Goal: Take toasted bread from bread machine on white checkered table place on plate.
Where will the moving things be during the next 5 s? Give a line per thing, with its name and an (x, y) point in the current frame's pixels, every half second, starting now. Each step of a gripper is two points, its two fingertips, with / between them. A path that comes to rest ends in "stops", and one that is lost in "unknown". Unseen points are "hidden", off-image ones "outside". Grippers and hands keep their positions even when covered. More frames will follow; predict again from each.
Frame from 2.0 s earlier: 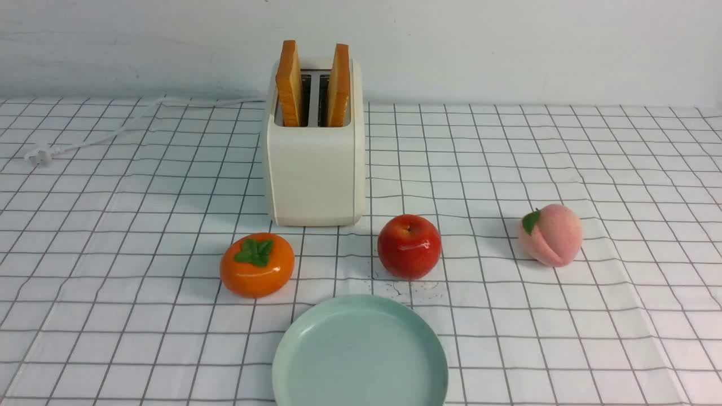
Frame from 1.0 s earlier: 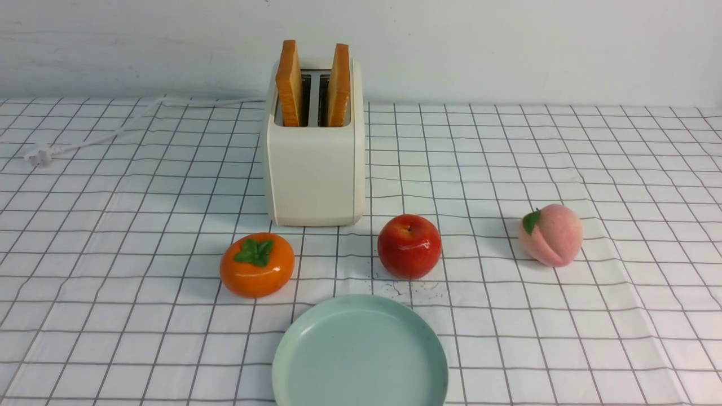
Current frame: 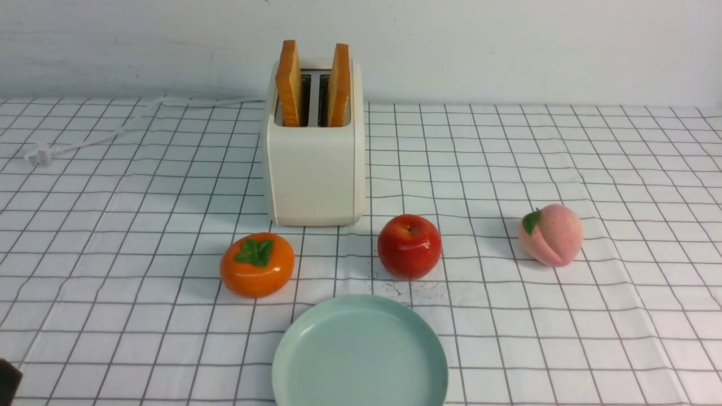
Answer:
toasted bread slice: (291, 96) (291, 96) (291, 96) (291, 96) (291, 96) (291, 96) (291, 96) (291, 96) (298, 81) (373, 77) (378, 280)
robot's left gripper: outside/(8, 380) outside (49, 218)/(49, 218) (112, 182)/(112, 182) (200, 129)/(200, 129) (281, 66)/(305, 65) (272, 55)/(320, 53) (286, 75)/(323, 74) (294, 46)/(302, 46) (338, 33)/(347, 32) (319, 304)/(327, 303)
robot's right gripper: outside outside outside (569, 250)/(570, 249) (629, 185)/(630, 184) (697, 175)/(699, 174) (676, 202)/(677, 201) (670, 212)/(671, 210) (669, 213)/(670, 211) (669, 214)/(670, 212) (663, 224)/(664, 222)

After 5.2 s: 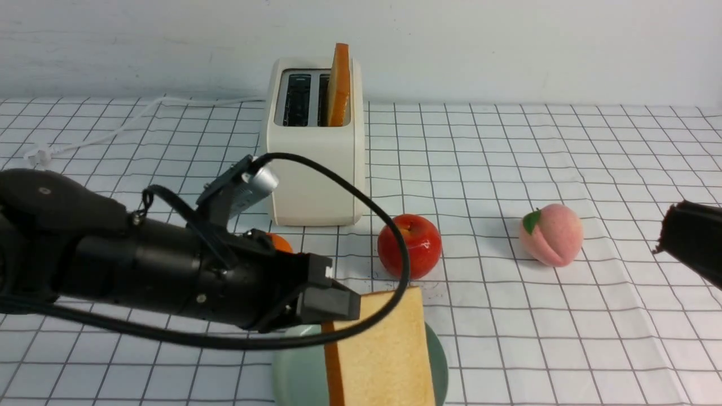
toasted bread slice: (380, 361) (367, 367) stops
toasted bread slice: (338, 97) (338, 97) (338, 97) (338, 97) (338, 97) (337, 96) (335, 95) (332, 83) (327, 54) (342, 136) (376, 335)
robot's left gripper: (347, 310)/(354, 308) (333, 329)/(372, 319) (257, 160)/(295, 163) (171, 82)/(171, 82) (97, 196)/(97, 196) (94, 208)/(101, 213) (66, 182)/(107, 208) (70, 184)/(101, 203) (62, 174)/(91, 191) (108, 229)/(115, 234) (119, 247)/(125, 252)
robot's right gripper: (663, 224)/(664, 222) (662, 224)/(664, 222) (678, 198)/(680, 196) (587, 125)/(589, 125) (377, 76)/(383, 75) (312, 73)/(356, 66) (322, 90)/(350, 86) (332, 87)/(342, 86) outside (397, 105)/(403, 108) (388, 325)/(397, 324)

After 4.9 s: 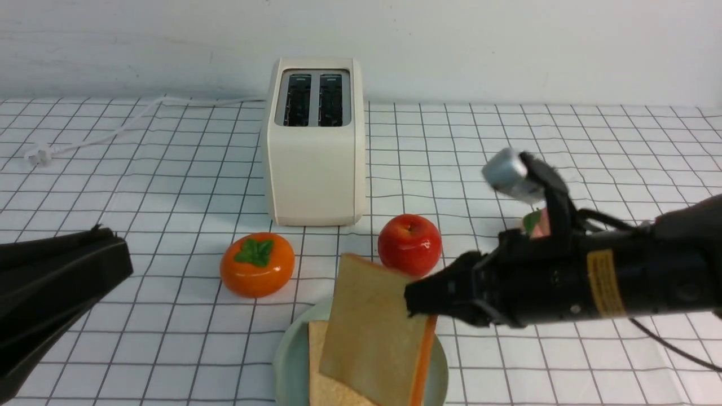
toasted bread slice: (363, 368) (355, 372) (347, 377) (341, 380) stops
toasted bread slice: (378, 333) (370, 344) (363, 356) (357, 365) stops
pale green plate: (360, 363) (352, 367) (345, 371) (338, 374) stops
robot's left gripper: (119, 247)/(125, 252) (131, 270)/(137, 275) (129, 266)/(135, 271) (127, 264)/(135, 270) (53, 189)/(53, 189) (64, 371)/(64, 371) outside stops
robot's right gripper: (405, 296)/(413, 296) (388, 342)/(398, 342) (374, 344)/(405, 341) (398, 269)/(424, 261) (574, 131)/(575, 131) (643, 283)/(644, 282) (636, 301)/(639, 300) outside outside outside outside

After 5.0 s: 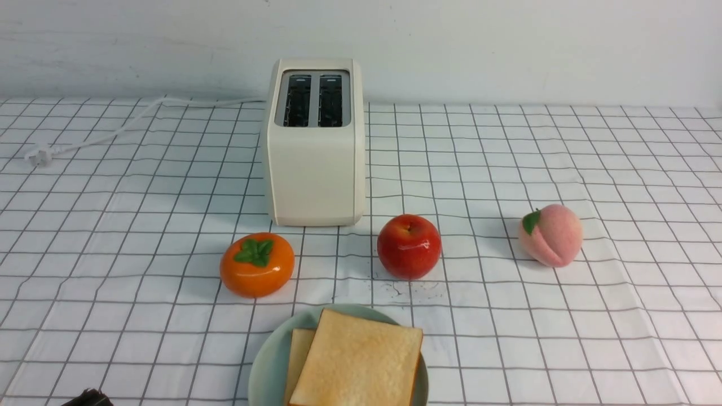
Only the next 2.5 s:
robot's left gripper: outside outside outside (18, 350)/(18, 350) outside outside

